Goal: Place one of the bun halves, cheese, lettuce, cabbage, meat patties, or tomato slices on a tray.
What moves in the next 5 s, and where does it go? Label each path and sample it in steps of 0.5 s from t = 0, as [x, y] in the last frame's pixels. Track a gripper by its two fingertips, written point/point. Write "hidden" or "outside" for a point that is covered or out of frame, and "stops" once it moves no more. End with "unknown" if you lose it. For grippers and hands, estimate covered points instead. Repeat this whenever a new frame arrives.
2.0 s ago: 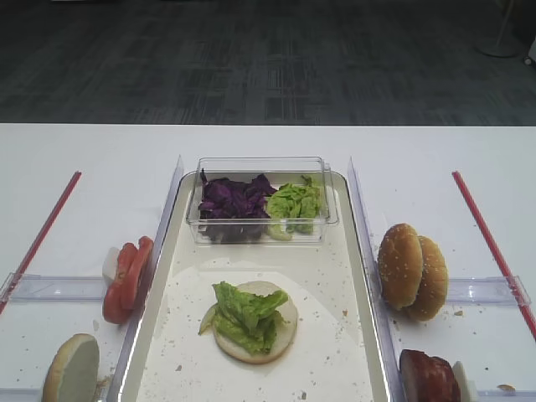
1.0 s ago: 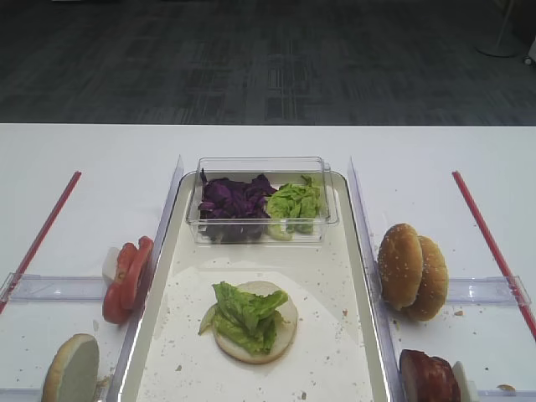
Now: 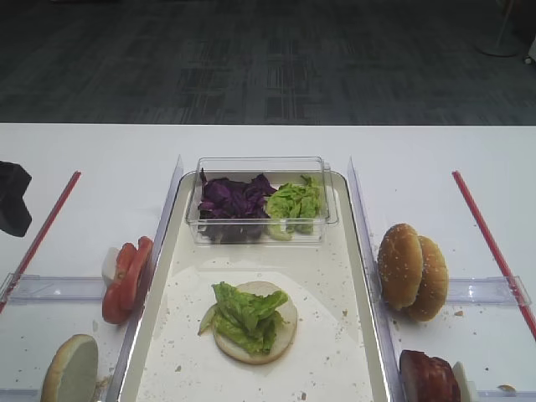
robot's left gripper: outside/[13, 228] [6, 242]/[49, 243] [8, 247]/[52, 247] [57, 250]/[100, 252] [118, 249]/[161, 255] [128, 267]/[171, 273] [141, 272]/[179, 277] [137, 277]/[174, 283] [133, 273]/[154, 277] [136, 272]/[141, 273] [134, 274]/[138, 275]

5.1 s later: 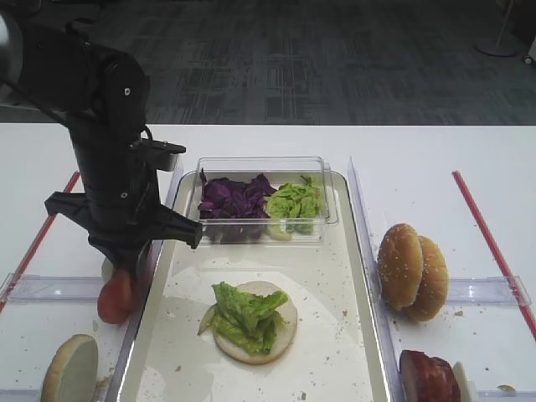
red tomato slice: [133, 274] [134, 258] [148, 246] [163, 233] [188, 219] [241, 202] [270, 202] [272, 244] [260, 267] [256, 275] [257, 291]
robot's left gripper: [134, 274]/[138, 275] [135, 259]/[140, 259] [146, 223]/[150, 224] [142, 214]/[146, 215] [188, 219]/[191, 220] [249, 200]/[252, 200] [270, 194]/[273, 194] [275, 243]/[279, 242] [264, 276]/[267, 275] [255, 267]/[258, 266] [258, 291]/[261, 290]

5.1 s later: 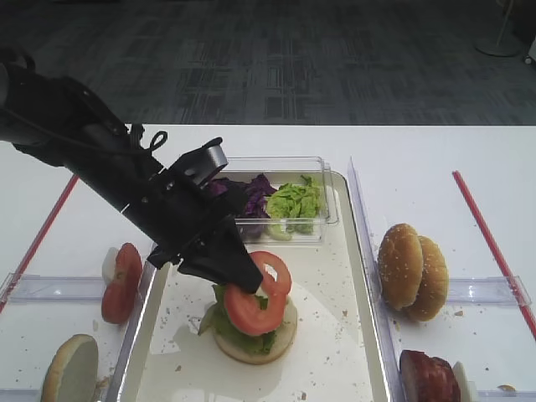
red tomato slice: [257, 293] [255, 307] [252, 318] [250, 320] [249, 322] stops
robot's left gripper: [258, 294]/[260, 293] [253, 313]/[256, 312] [249, 321]/[252, 320] [247, 321]/[251, 320] [242, 323]/[256, 317] [242, 322]/[261, 314] [245, 310]/[264, 302] [234, 304]/[254, 298] [218, 274]/[239, 271] [207, 231]/[234, 230] [141, 192]/[176, 201]

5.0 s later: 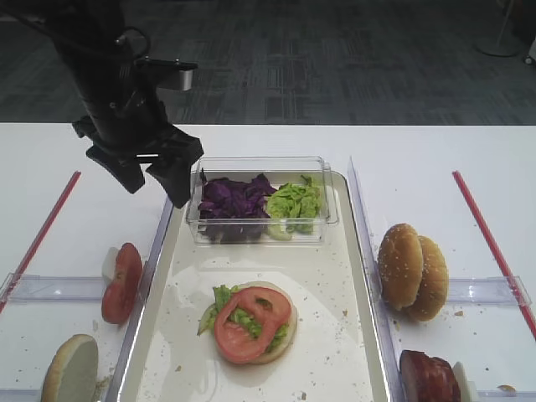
robot's left gripper: [146, 193]/[180, 202] [129, 189]/[165, 199] [80, 176]/[118, 188] [2, 170]/[45, 176] outside/[39, 175] [16, 166]/[56, 167] outside/[32, 176] outside/[0, 187] outside outside outside

